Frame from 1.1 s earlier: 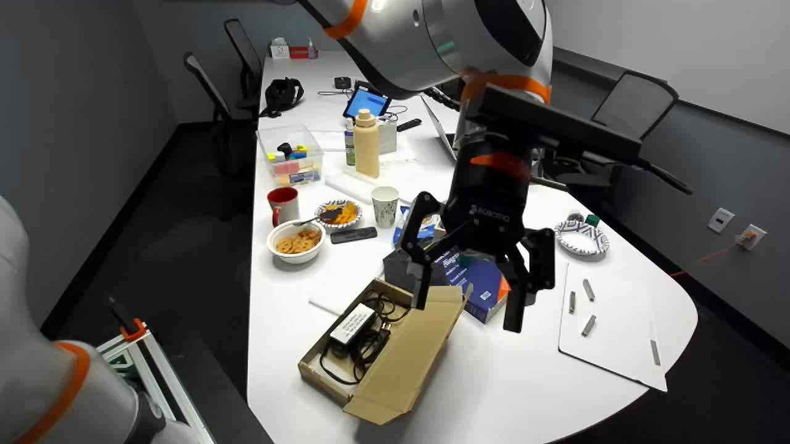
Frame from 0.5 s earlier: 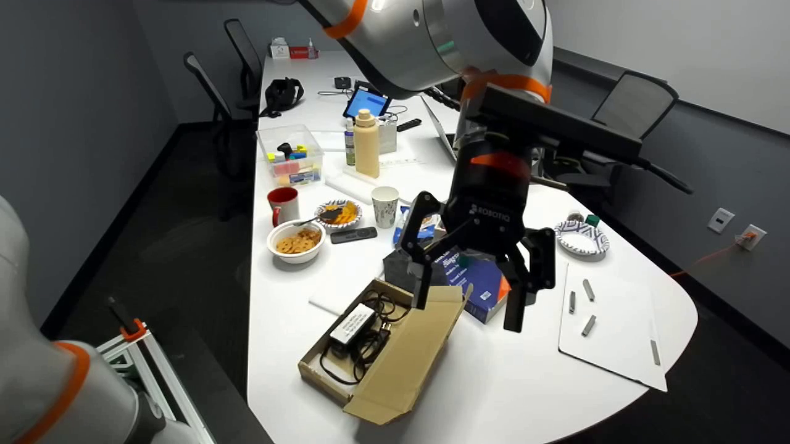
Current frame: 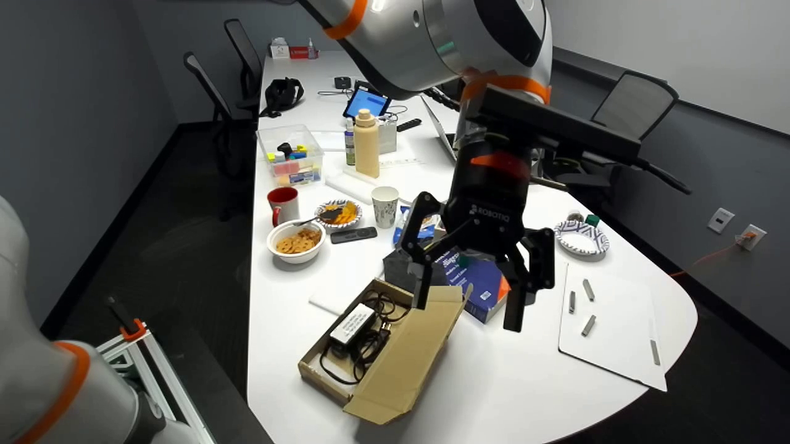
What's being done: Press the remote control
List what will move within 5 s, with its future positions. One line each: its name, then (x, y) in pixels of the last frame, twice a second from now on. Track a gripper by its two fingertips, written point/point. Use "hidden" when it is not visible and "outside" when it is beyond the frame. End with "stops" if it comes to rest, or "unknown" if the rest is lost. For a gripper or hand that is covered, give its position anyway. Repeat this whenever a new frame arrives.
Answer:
gripper: (512, 331)/(424, 311) (503, 270)/(444, 269) (479, 222)/(448, 230) (437, 207)/(422, 217) (388, 212)/(384, 219) (382, 216)/(381, 222) (377, 208)/(379, 217) (362, 196)/(373, 210) (341, 193)/(357, 210) (343, 207)/(356, 221) (358, 224)/(361, 228)

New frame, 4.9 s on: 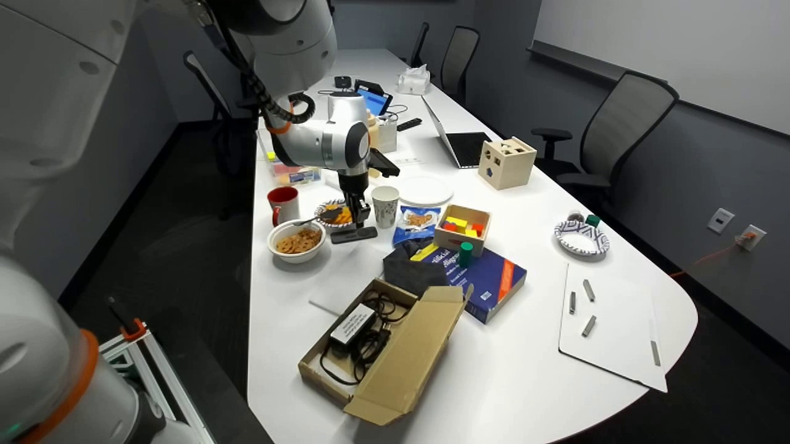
gripper: (356, 222)/(361, 227) (365, 229)/(365, 229) (368, 229)/(368, 229) (365, 226)/(365, 226) (366, 228)/(366, 228) (369, 227)/(369, 227) (368, 230)/(368, 231) (368, 231)/(368, 231) (364, 228)/(364, 228) (351, 215)/(351, 215) (340, 204)/(341, 204)

